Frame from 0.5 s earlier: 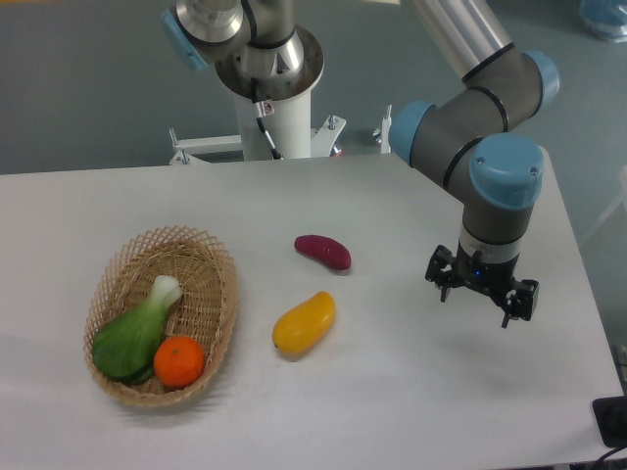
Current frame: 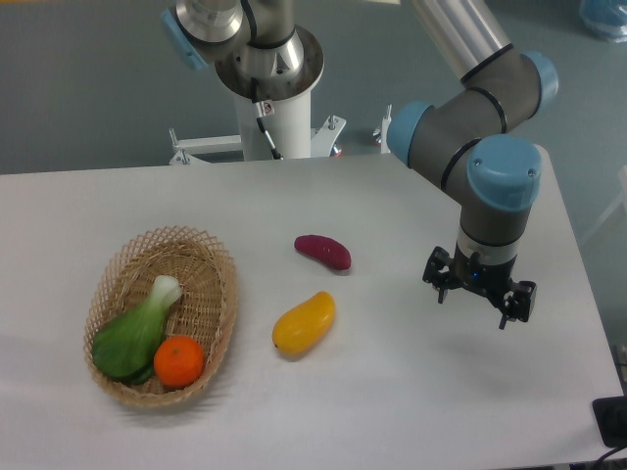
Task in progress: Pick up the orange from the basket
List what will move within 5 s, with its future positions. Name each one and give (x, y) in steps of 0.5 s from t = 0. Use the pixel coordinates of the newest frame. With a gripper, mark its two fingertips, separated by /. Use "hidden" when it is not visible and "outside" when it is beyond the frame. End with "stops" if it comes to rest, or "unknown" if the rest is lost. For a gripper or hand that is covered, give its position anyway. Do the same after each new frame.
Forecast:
orange: (179, 361) (179, 361) (179, 361) (179, 361) (179, 361) (179, 361) (179, 361) (176, 363) (173, 366) (209, 364) (272, 361)
gripper: (503, 322)/(447, 298) (467, 351)/(408, 335) (410, 377)/(349, 366) (326, 370)/(266, 369) (225, 356)/(165, 356) (206, 346)/(148, 347) (208, 351)/(151, 354) (205, 355)/(149, 359) (197, 358)/(156, 361) (207, 355)/(163, 358) (297, 354)/(253, 356)

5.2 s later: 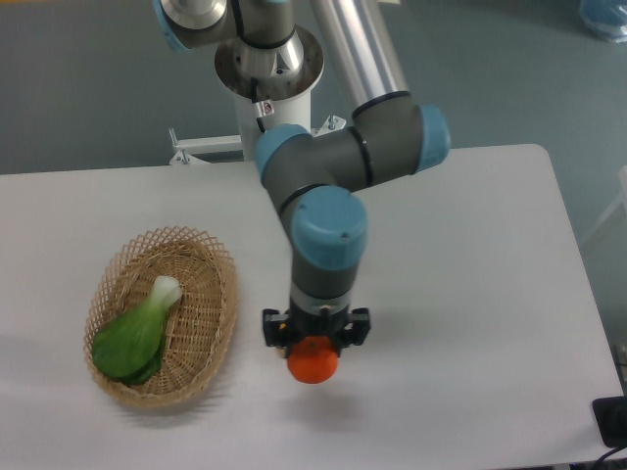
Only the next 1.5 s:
orange: (312, 359) (360, 349) (407, 339) (433, 336)
gripper: (327, 353)/(282, 354) (390, 340)/(346, 340) (444, 330)/(399, 324) (463, 335)/(416, 323)

